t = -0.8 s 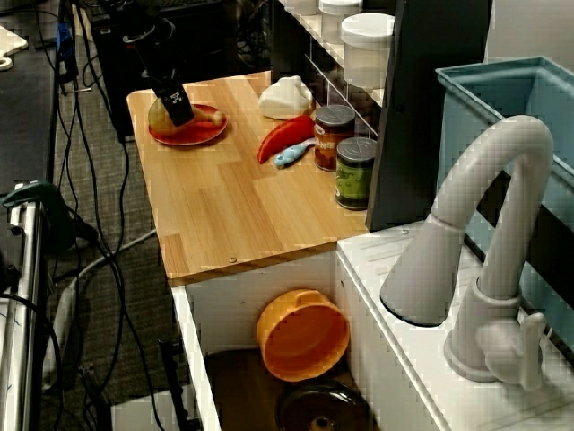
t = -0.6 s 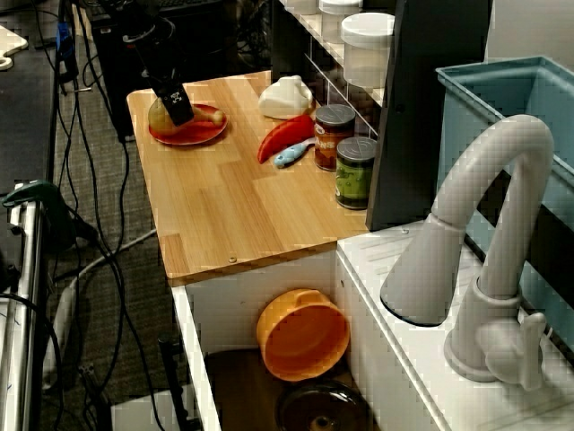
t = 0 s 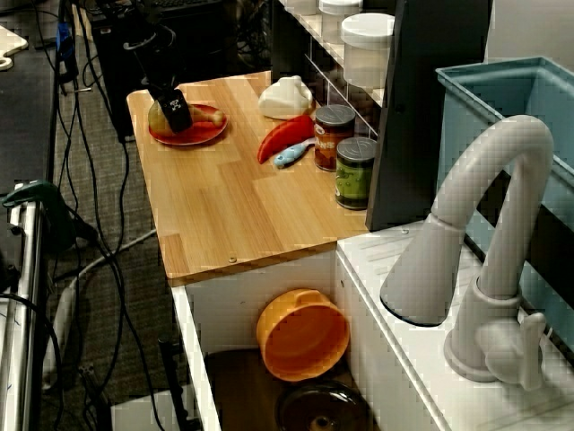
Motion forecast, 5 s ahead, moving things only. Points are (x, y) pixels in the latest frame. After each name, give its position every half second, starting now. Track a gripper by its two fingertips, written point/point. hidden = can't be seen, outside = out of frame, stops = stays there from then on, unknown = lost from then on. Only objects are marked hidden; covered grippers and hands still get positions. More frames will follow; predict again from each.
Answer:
toy chicken drumstick: (178, 117) (178, 117) (178, 117) (179, 117) (188, 117) (196, 114) (196, 107) (190, 152) (201, 181) (211, 204) (214, 203)
red plate: (188, 125) (188, 125) (189, 124) (190, 125) (196, 126) (213, 127) stops
black robot gripper: (182, 129)/(178, 110) (182, 129)/(178, 110) (179, 129)/(176, 111) (178, 129)/(175, 111) (187, 127)/(183, 110) (193, 125)/(189, 107) (190, 116)/(187, 99) (185, 165)/(182, 144) (196, 197)/(192, 175) (205, 224)/(201, 199) (207, 224)/(204, 199)

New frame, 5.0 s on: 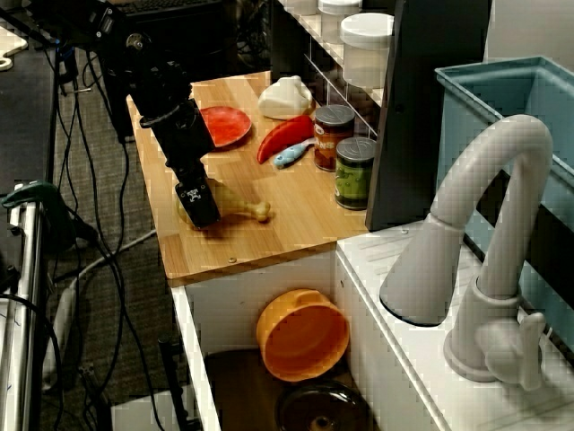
toy chicken drumstick: (214, 203) (213, 203) (205, 203) (204, 201) (207, 197) (209, 194) (211, 192) (212, 190) (211, 190) (211, 191) (206, 200)
black robot gripper: (207, 224)/(204, 199) (205, 222)/(201, 195) (194, 216)/(190, 187) (190, 197)/(185, 169) (190, 170)/(185, 144) (182, 154)/(178, 130) (170, 145)/(167, 124) (163, 141)/(162, 124) (178, 162)/(176, 149) (203, 176)/(200, 167) (221, 187)/(218, 179)

